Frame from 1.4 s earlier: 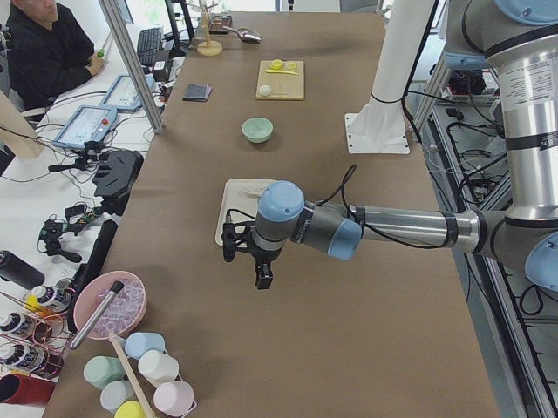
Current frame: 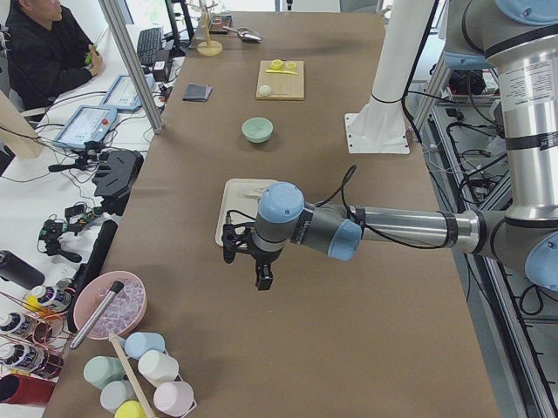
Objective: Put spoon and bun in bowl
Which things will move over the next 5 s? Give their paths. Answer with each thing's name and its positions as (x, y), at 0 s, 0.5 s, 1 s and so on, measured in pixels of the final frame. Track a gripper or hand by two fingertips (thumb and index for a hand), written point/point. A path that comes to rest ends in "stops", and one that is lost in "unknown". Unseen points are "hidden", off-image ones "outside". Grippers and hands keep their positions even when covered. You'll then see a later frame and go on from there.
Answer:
robot's left gripper: (259, 284)/(256, 254) (259, 285)/(256, 254) (255, 284)/(252, 254) (251, 284)/(249, 253) (223, 249)/(226, 220) (216, 201)/(226, 177) (233, 190)/(243, 170) (245, 197)/(255, 180) (251, 198)/(260, 182) (252, 201)/(261, 185) (254, 203)/(260, 192)
robot's right gripper: (290, 10)/(291, 3) (290, 10)/(291, 3) (289, 10)/(291, 3) (289, 10)/(290, 3) (278, 8)/(279, 1) (270, 9)/(269, 5) (268, 19)/(265, 15) (265, 33)/(263, 28) (266, 43)/(264, 38) (265, 47)/(263, 41) (265, 50)/(264, 44)

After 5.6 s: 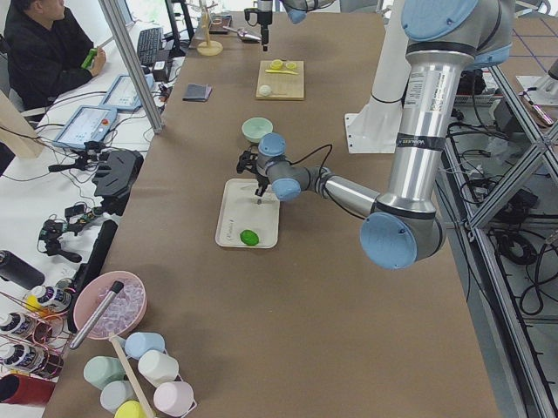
white spoon: (256, 189) (240, 161) (235, 141) (234, 127) (237, 122) (248, 125) (260, 128) (263, 129) hidden hidden hidden
white round bun: (265, 90) (265, 90) hidden hidden hidden hidden (252, 90) hidden hidden hidden hidden
person's hand: (96, 50)/(101, 50) (98, 52)/(104, 51) (98, 52)/(104, 51) (99, 53)/(105, 52) (101, 55)/(108, 54) (104, 57)/(112, 56) stops
robot's left gripper: (261, 193)/(262, 191) (249, 165)/(249, 163) (241, 138)/(242, 137) (241, 131)/(241, 129) (244, 120)/(244, 119) (260, 121)/(261, 120) (266, 125)/(267, 119) (259, 135)/(263, 117) (242, 169)/(249, 151) (235, 176)/(242, 157) (234, 184)/(241, 164)
robot's right gripper: (265, 51)/(264, 45) (265, 65)/(264, 58) (267, 88)/(266, 79) (266, 93)/(266, 88) (256, 86)/(256, 84) (253, 86)/(253, 85) (254, 90)/(255, 88) (257, 99)/(258, 98) (255, 115)/(255, 114) (250, 120)/(251, 115) (253, 104)/(252, 97)

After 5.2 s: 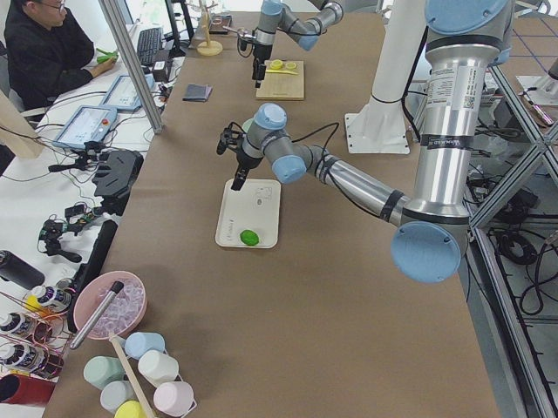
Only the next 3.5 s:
robot's left gripper: (234, 189)/(240, 169) (224, 218)/(230, 196) (210, 257)/(217, 232) (223, 277)/(225, 247) (234, 298)/(233, 266) (245, 309)/(242, 277) (245, 309)/(242, 277) (241, 305)/(239, 274)
robot's right gripper: (256, 88)/(253, 81) (254, 49)/(251, 39) (259, 15)/(257, 7) (270, 4)/outside stops

